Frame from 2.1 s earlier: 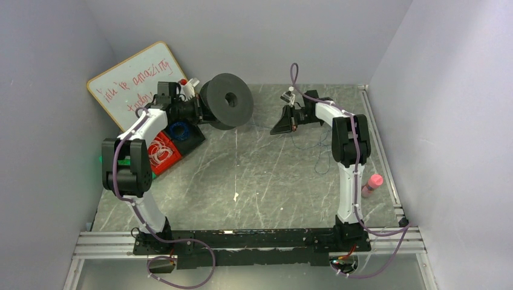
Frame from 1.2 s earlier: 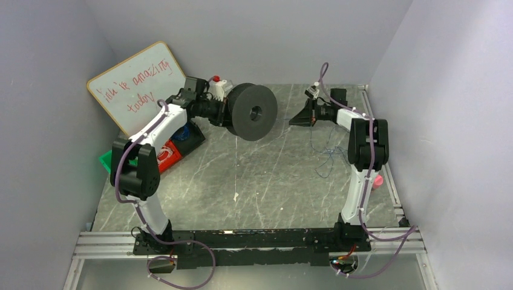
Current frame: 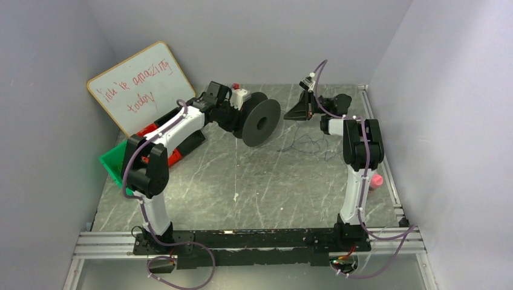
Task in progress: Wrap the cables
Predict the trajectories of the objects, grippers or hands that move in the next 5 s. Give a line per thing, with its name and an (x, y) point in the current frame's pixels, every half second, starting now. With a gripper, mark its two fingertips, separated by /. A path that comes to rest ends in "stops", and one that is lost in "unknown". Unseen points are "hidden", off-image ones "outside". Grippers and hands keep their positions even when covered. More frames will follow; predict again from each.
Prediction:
dark grey spool: (257, 119) (251, 118) (248, 117) (246, 118) (251, 110) (254, 101) (235, 104) (218, 100) (217, 91) (212, 75) (206, 61)
thin blue cable: (309, 143) (307, 146) (294, 152) (277, 142) (278, 129) (288, 123) (277, 136) (234, 164) (236, 165) (238, 164) (235, 158)
robot's left gripper: (238, 130)/(239, 130) (234, 128)/(234, 128) (231, 128)/(232, 128) (230, 129)/(230, 129) (228, 127)/(228, 127) (238, 112)/(238, 112) (216, 116)/(216, 116) (204, 115)/(204, 115) (205, 105)/(205, 105) (200, 92)/(200, 92) (192, 73)/(192, 73)
robot's right gripper: (284, 117)/(284, 117) (277, 113)/(277, 113) (266, 119)/(266, 119) (262, 110)/(262, 110) (281, 89)/(281, 89) (288, 84)/(288, 84) (276, 104)/(276, 103) (260, 136)/(259, 136) (257, 135)/(256, 135) (250, 120)/(250, 119) (245, 180)/(244, 174)

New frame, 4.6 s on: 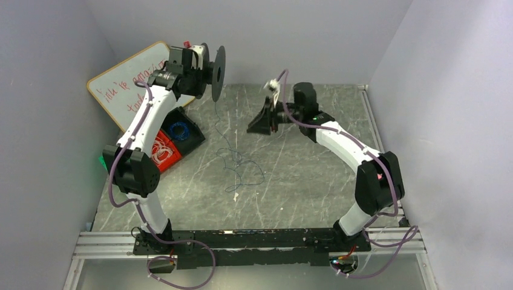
dark grey spool: (210, 72) (204, 56) (200, 48) (199, 48) (199, 50) (198, 51) (184, 48) (203, 60) (218, 66) (222, 66) (224, 69)
thin blue cable: (238, 163) (234, 155) (231, 150) (229, 146) (229, 145) (235, 129) (260, 77) (270, 114) (276, 142) stops
robot's left gripper: (198, 90)/(199, 90) (190, 72)/(191, 72) (187, 70)/(187, 70) (184, 68)/(185, 68) (185, 71)/(185, 71) (183, 71)/(184, 71) (171, 68)/(171, 68) (195, 85)/(196, 85) (203, 83)/(203, 83) (209, 87)/(209, 87) (214, 88)/(214, 88)
robot's right gripper: (247, 131)/(248, 127) (247, 188)/(246, 181) (247, 189)/(247, 182) (248, 187)/(247, 180) (247, 186)/(246, 176) (261, 162)/(261, 162) (331, 140)/(333, 139) (314, 129)/(318, 123) (258, 120)/(260, 112) (233, 117)/(237, 112) (221, 119)/(224, 114)

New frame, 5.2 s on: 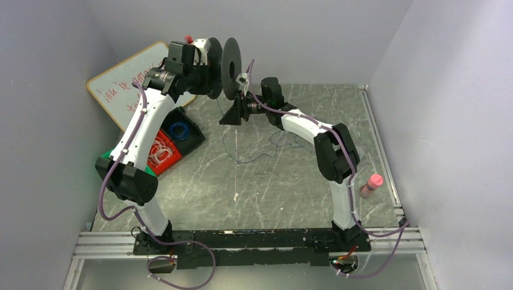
dark grey spool: (224, 69) (223, 68) (232, 79) (245, 88) (250, 94) (251, 102) (250, 105) (248, 108) (247, 109) (248, 101) (249, 90)
thin blue cable: (273, 143) (273, 143) (278, 141) (282, 139) (285, 139) (294, 138) (295, 139) (293, 142) (291, 145) (288, 153) (287, 154)
robot's left gripper: (212, 89)/(213, 89) (213, 88)/(213, 88) (218, 97)/(219, 97) (230, 105)/(230, 105) (231, 108)/(231, 108) (232, 113)/(232, 113) (231, 117)/(231, 117) (232, 119)/(232, 119) (229, 121)/(229, 121) (230, 111)/(231, 111) (230, 104)/(230, 104)
robot's right gripper: (219, 122)/(223, 117) (220, 118)/(220, 118) (252, 104)/(252, 104) (267, 98)/(267, 98) (272, 103)/(272, 103) (278, 101)/(277, 102) (279, 97)/(278, 98) (279, 91)/(278, 91) (253, 109)/(253, 109) (273, 98)/(273, 99) (269, 125)/(271, 123)

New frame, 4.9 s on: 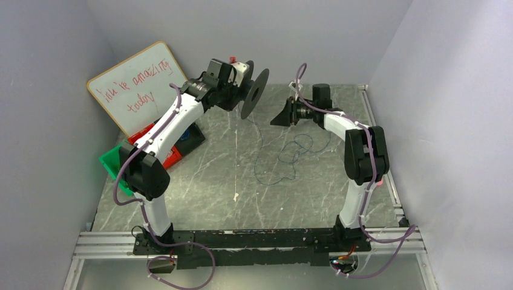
dark grey spool: (249, 90) (249, 89) (249, 88) (250, 89) (252, 102) (253, 114) (254, 112) (250, 110) (247, 110) (243, 106) (234, 91)
thin blue cable: (287, 154) (286, 154) (285, 155) (286, 152) (292, 147) (300, 142) (301, 141) (301, 140) (296, 143) (293, 151) (284, 157)
robot's left gripper: (230, 104)/(231, 104) (230, 103)/(230, 103) (230, 103)/(230, 103) (230, 103)/(230, 103) (234, 114)/(235, 114) (230, 123)/(230, 123) (231, 122)/(231, 122) (230, 119)/(230, 119) (226, 122)/(226, 122) (226, 122)/(226, 122) (221, 109)/(222, 109)
robot's right gripper: (271, 122)/(273, 120) (257, 131)/(260, 127) (251, 137)/(254, 134) (257, 133)/(257, 133) (274, 109)/(274, 109) (278, 103)/(278, 103) (278, 101)/(278, 101) (278, 100)/(278, 100) (258, 111)/(258, 111) (242, 135)/(242, 134) (237, 151)/(237, 151)

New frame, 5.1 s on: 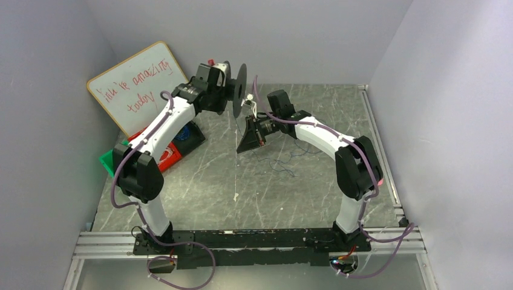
dark grey spool: (232, 89) (229, 85) (226, 80) (224, 78) (227, 83) (229, 87) (230, 86) (229, 87) (235, 102) (241, 118) (238, 109)
thin blue cable: (282, 158) (286, 154) (291, 149) (293, 145) (286, 141) (284, 142) (284, 141) (288, 139) (298, 133) (302, 130) (297, 135)
robot's left gripper: (220, 107)/(220, 107) (216, 103)/(216, 103) (214, 101)/(214, 101) (215, 100)/(215, 100) (215, 105)/(215, 105) (217, 108)/(217, 108) (218, 107)/(218, 107) (215, 106)/(216, 107) (218, 115)/(218, 115) (217, 125)/(217, 125) (218, 122)/(218, 122)
robot's right gripper: (237, 152)/(237, 151) (236, 153)/(236, 152) (247, 143)/(247, 143) (260, 133)/(260, 133) (271, 129)/(271, 129) (255, 144)/(256, 136) (250, 152)/(254, 141) (249, 145)/(249, 145) (280, 119)/(280, 119) (286, 100)/(286, 100) (270, 111)/(270, 111)

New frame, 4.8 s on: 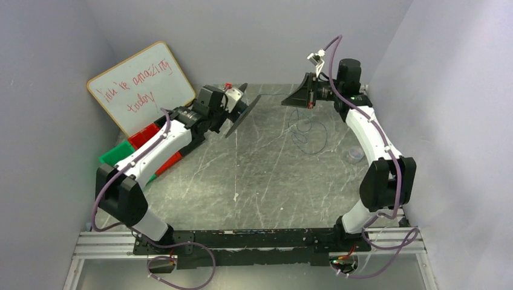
dark grey spool: (238, 111) (239, 105) (238, 101) (220, 88) (211, 76) (208, 70) (213, 75) (219, 89) (226, 108) (232, 116) (232, 117)
thin blue cable: (303, 131) (285, 143) (276, 149) (271, 154) (268, 152) (270, 149) (280, 145) (290, 138) (296, 137) (291, 140) (273, 142)
robot's left gripper: (216, 121)/(216, 121) (219, 120)/(219, 121) (223, 119)/(223, 119) (213, 109)/(213, 109) (203, 98)/(203, 98) (204, 94)/(204, 94) (207, 100)/(207, 100) (207, 111)/(208, 111) (214, 128)/(214, 128) stops
robot's right gripper: (281, 102)/(281, 102) (254, 125)/(254, 125) (241, 138)/(241, 138) (239, 148)/(239, 148) (240, 152)/(240, 152) (244, 149)/(244, 149) (260, 126)/(260, 126) (271, 121)/(271, 121) (277, 112)/(277, 112) (277, 106)/(277, 106) (260, 118)/(260, 118)

